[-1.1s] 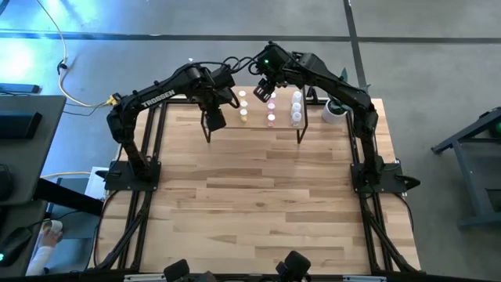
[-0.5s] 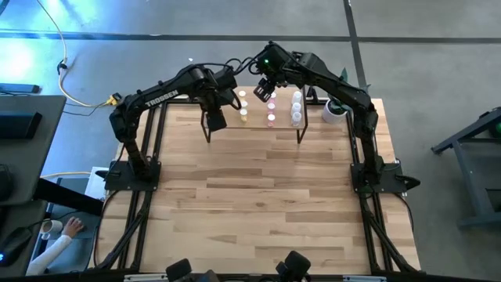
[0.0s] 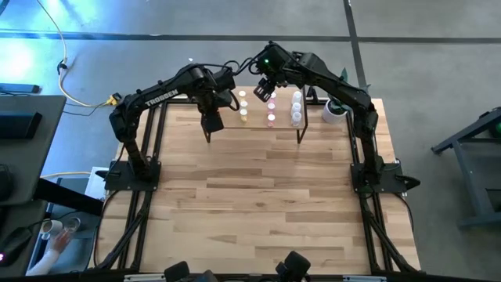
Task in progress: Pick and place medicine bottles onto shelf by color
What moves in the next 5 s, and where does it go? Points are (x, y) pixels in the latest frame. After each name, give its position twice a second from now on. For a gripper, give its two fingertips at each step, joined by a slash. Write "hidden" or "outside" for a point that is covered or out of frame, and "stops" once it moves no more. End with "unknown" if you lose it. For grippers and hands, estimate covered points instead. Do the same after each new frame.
robot's left gripper: (212, 117)/(213, 121) (214, 116)/(215, 120) (214, 117)/(215, 121) (214, 116)/(215, 121) (215, 115)/(216, 121) (215, 115)/(217, 121) (215, 115)/(217, 121) (214, 114)/(216, 120) (217, 108)/(219, 114) (215, 101)/(217, 107) (215, 112)/(216, 119)

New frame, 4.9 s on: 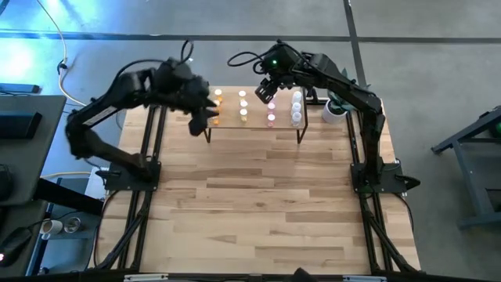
robot's left gripper: (217, 106)/(219, 112) (202, 135)/(202, 142) (192, 154)/(190, 161) (192, 160)/(190, 166) (199, 163)/(198, 169) stops
robot's right gripper: (263, 83)/(270, 75) (251, 97)/(258, 90) (240, 107)/(247, 99) (261, 94)/(267, 85) (294, 103)/(299, 93) (310, 134)/(314, 126) (309, 151)/(311, 143) (310, 156)/(311, 149) stops

